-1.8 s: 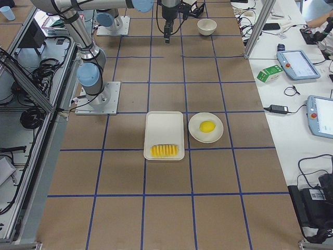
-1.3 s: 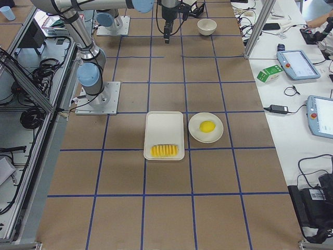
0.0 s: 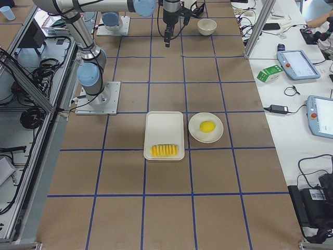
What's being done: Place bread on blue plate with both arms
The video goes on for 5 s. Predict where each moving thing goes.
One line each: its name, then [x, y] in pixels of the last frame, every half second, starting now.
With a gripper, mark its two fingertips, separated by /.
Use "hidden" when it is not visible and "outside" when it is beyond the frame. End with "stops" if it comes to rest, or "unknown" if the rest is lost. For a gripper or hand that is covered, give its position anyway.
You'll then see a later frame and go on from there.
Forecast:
ridged yellow bread: [164, 151] [164, 151] [164, 151] [164, 151] [164, 151] [164, 151] [164, 151] [164, 144] [167, 125] [171, 103] [173, 91]
robot's right gripper: [171, 37]/[168, 47] [170, 55]/[168, 66] [167, 84]/[165, 97] [166, 114]/[163, 128] [165, 136]/[162, 150] [164, 144]/[161, 159] [163, 148]/[161, 157] [162, 149]/[162, 151] [165, 126]/[165, 128] [170, 100]/[170, 102] [174, 85]/[173, 87]

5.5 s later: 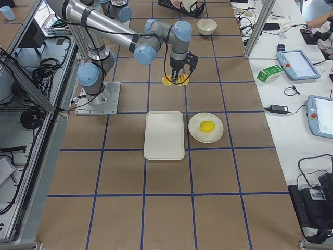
ridged yellow bread: [175, 80] [176, 74] [176, 68] [178, 62] [181, 57] [183, 52] [183, 52] [184, 51] [184, 52] [184, 55] [184, 55]
blue plate: hidden [184, 4] [189, 28] [188, 41] [186, 49] [184, 55] stops
robot's left gripper: outside outside [188, 21]/[188, 21] [186, 40]/[186, 40] [184, 45]/[184, 45] [188, 38]/[189, 39] [189, 12]/[192, 17] outside/[182, 2] outside/[178, 1] stops
robot's right gripper: [174, 80]/[174, 82] [175, 74]/[175, 76] [175, 69]/[175, 71] [175, 62]/[174, 64] [180, 59]/[179, 60] [182, 52]/[182, 53] [185, 47]/[184, 48] [184, 50]/[184, 51] [182, 52]/[182, 53] [184, 49]/[182, 55] [190, 44]/[187, 53]

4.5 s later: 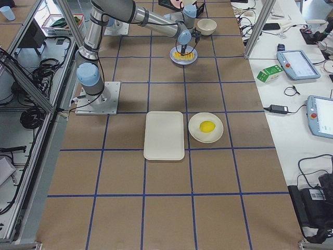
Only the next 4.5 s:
robot's right gripper: [184, 49]/[182, 55] [190, 44]/[187, 53] [187, 43]/[185, 53] [178, 39]/[175, 49] [174, 36]/[171, 46] stops

